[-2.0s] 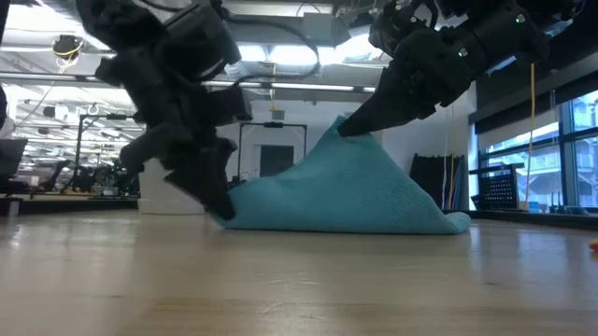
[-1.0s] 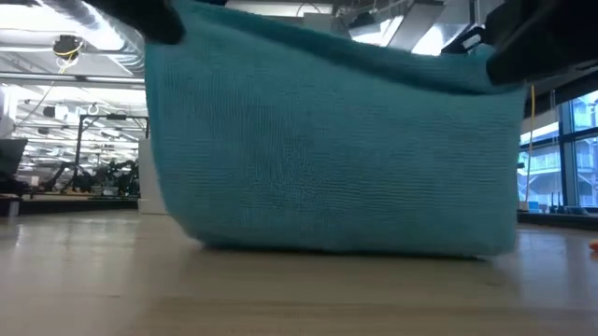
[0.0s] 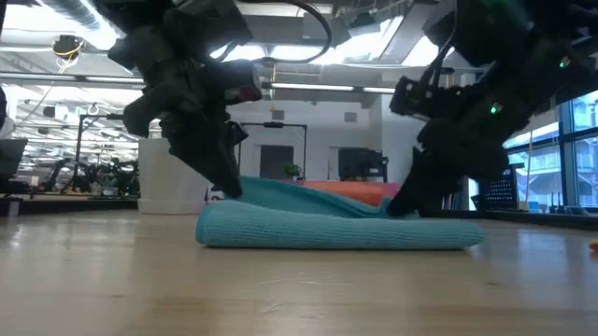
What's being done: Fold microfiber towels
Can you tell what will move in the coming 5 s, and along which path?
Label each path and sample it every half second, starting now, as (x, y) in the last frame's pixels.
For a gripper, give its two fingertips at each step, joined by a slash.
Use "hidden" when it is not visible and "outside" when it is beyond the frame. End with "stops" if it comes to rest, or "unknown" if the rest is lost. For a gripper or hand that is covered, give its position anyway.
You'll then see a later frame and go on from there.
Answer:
teal microfiber towel: (336, 222) (341, 225) (341, 227) (341, 227) (341, 227) (324, 225) (306, 224) (294, 223) stops
robot's left gripper: (237, 196)/(236, 196) (244, 189)/(239, 191) (226, 164)/(214, 164) (250, 166)/(241, 171) (243, 201)/(241, 202) (162, 215)/(158, 215) (189, 208)/(183, 209) (196, 206)/(188, 207) (279, 97)/(273, 96) (300, 13)/(296, 9) (294, 16)/(289, 11)
robot's right gripper: (390, 214)/(390, 213) (385, 186)/(388, 184) (408, 166)/(402, 168) (457, 172)/(437, 180) (468, 256)/(458, 257) (434, 253)/(434, 254) (402, 239)/(402, 239) (393, 177)/(393, 177) (356, 137)/(341, 138) (336, 246)/(310, 210) (315, 241)/(304, 213)

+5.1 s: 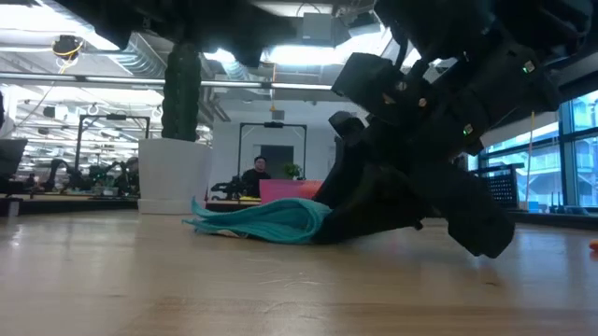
teal microfiber towel: (291, 221) (302, 215) (327, 191) (329, 192) (329, 192) (331, 192) (339, 193) (336, 196) (332, 207) (315, 181) (303, 186)
robot's left gripper: (293, 31)/(289, 27) (243, 139)/(238, 140) (254, 158)/(241, 165) (270, 186)/(254, 203) (285, 205)/(279, 221) (282, 208)/(282, 209) (302, 189)/(302, 189) (296, 198)/(296, 198) (286, 212)/(286, 212) (234, 169)/(234, 169) (240, 171)/(240, 171)
robot's right gripper: (314, 239)/(306, 222) (329, 228)/(329, 227) (365, 170)/(365, 171) (369, 173)/(369, 173) (369, 173)/(369, 174) (380, 173)/(375, 175) (409, 199)/(392, 184) (391, 222)/(380, 188) (398, 202)/(397, 199) (415, 161)/(414, 160) (377, 160)/(377, 160)

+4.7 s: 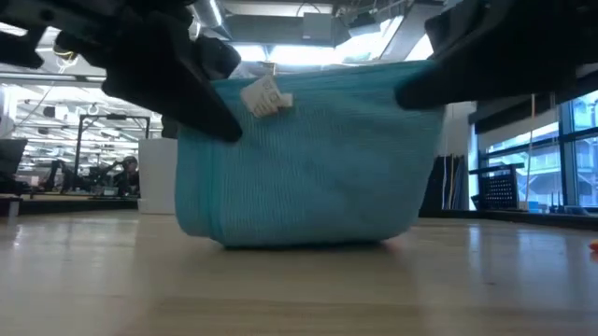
teal microfiber towel: (306, 159) (301, 203) (311, 213) (320, 220) (320, 220) (320, 220) (322, 220) (322, 217) (334, 214) (345, 210) (351, 208)
robot's left gripper: (232, 139)/(232, 139) (252, 186)/(252, 186) (260, 190)/(257, 191) (259, 167)/(255, 170) (262, 191)/(252, 197) (284, 193)/(264, 215) (297, 226)/(283, 255) (301, 231)/(301, 234) (336, 205)/(336, 205) stops
robot's right gripper: (407, 98)/(406, 98) (372, 179)/(372, 179) (379, 204)/(379, 203) (374, 167)/(381, 163) (388, 195)/(374, 180) (375, 195)/(369, 182) (370, 195)/(366, 182) (385, 181)/(369, 168) (379, 180)/(367, 162) (411, 217)/(398, 193) (409, 210)/(407, 207)

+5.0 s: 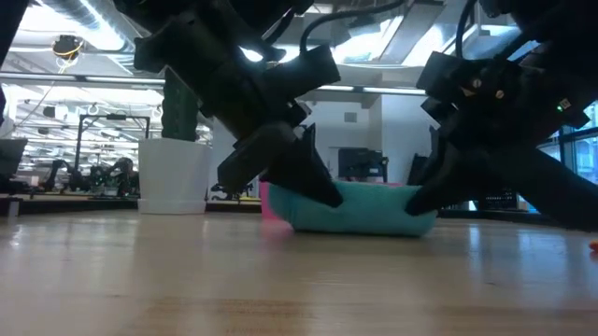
teal microfiber towel: (351, 208) (337, 145) (333, 126) (333, 150) (333, 172) (331, 179) stops
orange microfiber towel: (594, 245) (594, 245) (594, 245) (594, 245) (594, 245) (594, 245) (594, 245) (595, 245) (596, 243) (592, 205) (565, 175)
robot's left gripper: (337, 202)/(337, 202) (320, 97)/(320, 97) (324, 102)/(324, 102) (321, 125)/(321, 125) (323, 159)/(323, 159) (312, 172)/(310, 177) (291, 88)/(291, 89) outside outside outside (429, 19)/outside
robot's right gripper: (409, 210)/(407, 207) (382, 118)/(382, 117) (367, 116)/(368, 115) (359, 129)/(360, 129) (362, 166)/(362, 165) (370, 180)/(370, 173) (382, 122)/(382, 121) (496, 89)/(471, 110) outside outside (517, 84)/(516, 84)

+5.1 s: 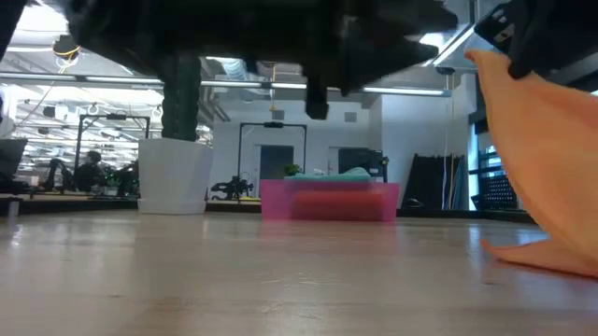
orange microfiber towel: (559, 173) (559, 172) (556, 170) (523, 168) (468, 166) (416, 166) (396, 172) stops
robot's left gripper: (437, 44)/(453, 19) (444, 72)/(473, 34) (453, 71)/(482, 32) (466, 64)/(476, 53) outside outside outside outside outside outside outside
robot's right gripper: (515, 76)/(515, 76) (508, 74)/(508, 75) (505, 71)/(505, 71) (506, 71)/(505, 71) (538, 62)/(516, 72) (541, 60)/(503, 78) (516, 157)/(485, 161) (469, 182)/(450, 196) (480, 181)/(457, 197) (465, 189)/(446, 201) (482, 209)/(458, 225)

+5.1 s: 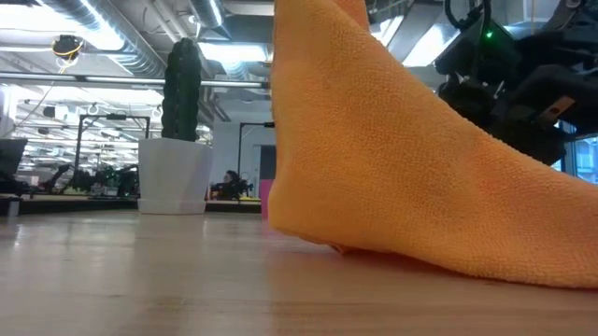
orange microfiber towel: (394, 175) (392, 178) (391, 179) (406, 174) (422, 170) (382, 168) (360, 168) stops
robot's right gripper: (484, 207)/(460, 223) (496, 203)/(472, 214) (473, 189)/(464, 193) (480, 186)/(479, 187) (497, 66)/(495, 68) (556, 146)/(523, 155) (499, 182)/(476, 193) (446, 152)/(427, 169) (442, 157)/(426, 172) (452, 187)/(433, 203) (454, 121)/(429, 146)

